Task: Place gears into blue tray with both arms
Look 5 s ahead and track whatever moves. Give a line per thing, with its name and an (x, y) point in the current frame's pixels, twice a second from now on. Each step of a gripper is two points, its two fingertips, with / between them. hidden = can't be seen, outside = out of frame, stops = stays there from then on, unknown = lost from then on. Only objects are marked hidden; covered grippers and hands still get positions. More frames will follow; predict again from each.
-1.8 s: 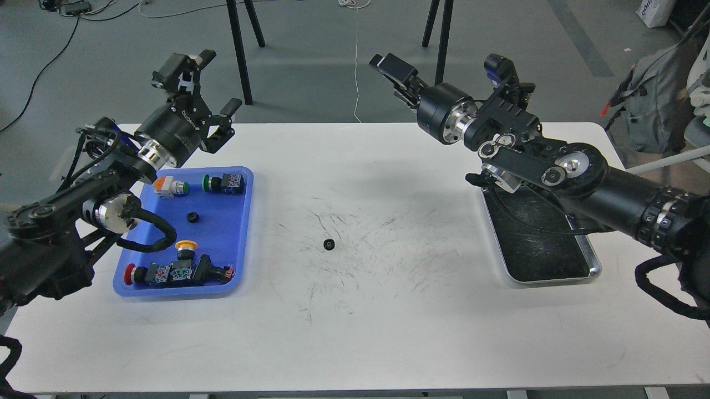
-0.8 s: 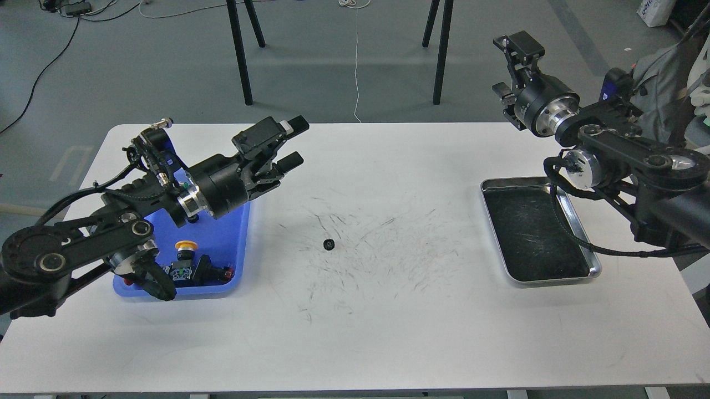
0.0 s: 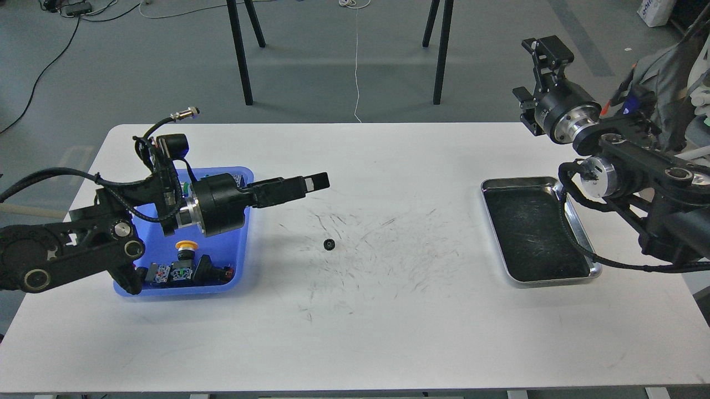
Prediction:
robot's left gripper: (325, 179)/(303, 181) (301, 101)/(287, 121) (310, 126)/(295, 145) (321, 206)/(296, 186) (354, 228)/(332, 195) (378, 238)/(357, 203) (367, 238)/(347, 203) (348, 242)/(327, 210) (341, 257)/(323, 229) (337, 255)/(322, 228) (336, 255)/(324, 231)
robot's right gripper: (525, 42)/(516, 86) (529, 52)/(517, 95) (538, 57)/(525, 100) (540, 72)/(523, 114) (558, 81)/(536, 123) (572, 92)/(547, 132) (571, 93)/(546, 132) stops

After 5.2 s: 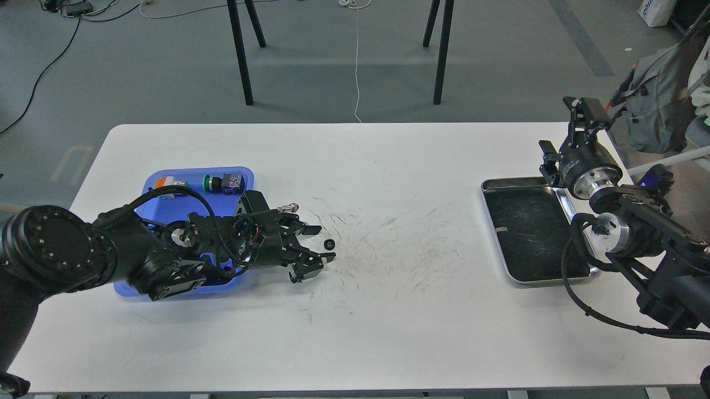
small black gear: (330, 244) (330, 244) (330, 244) (299, 227) (225, 208) (180, 223) (169, 224) (169, 226) (167, 233) stops
robot's left gripper: (331, 255)/(321, 234) (331, 252)/(325, 239) (331, 248)/(329, 243) (308, 217)/(306, 213) (221, 205)/(217, 201) (181, 222)/(176, 218) (171, 224)/(166, 219) (175, 230)/(160, 218) (182, 198)/(153, 181) (177, 98)/(146, 109) (189, 45)/(188, 84)

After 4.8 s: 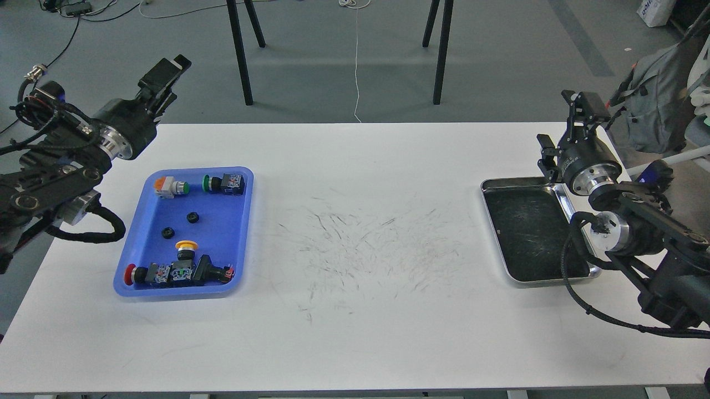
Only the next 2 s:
robot's left gripper: (183, 58)/(172, 91) (188, 41)/(202, 87) (208, 46)/(224, 91) (212, 34)/(232, 81) (229, 33)/(254, 80)
robot's right gripper: (566, 91)/(542, 131) (576, 84)/(552, 125) (549, 91)/(524, 132) (551, 86)/(522, 127) (553, 83)/(522, 124)

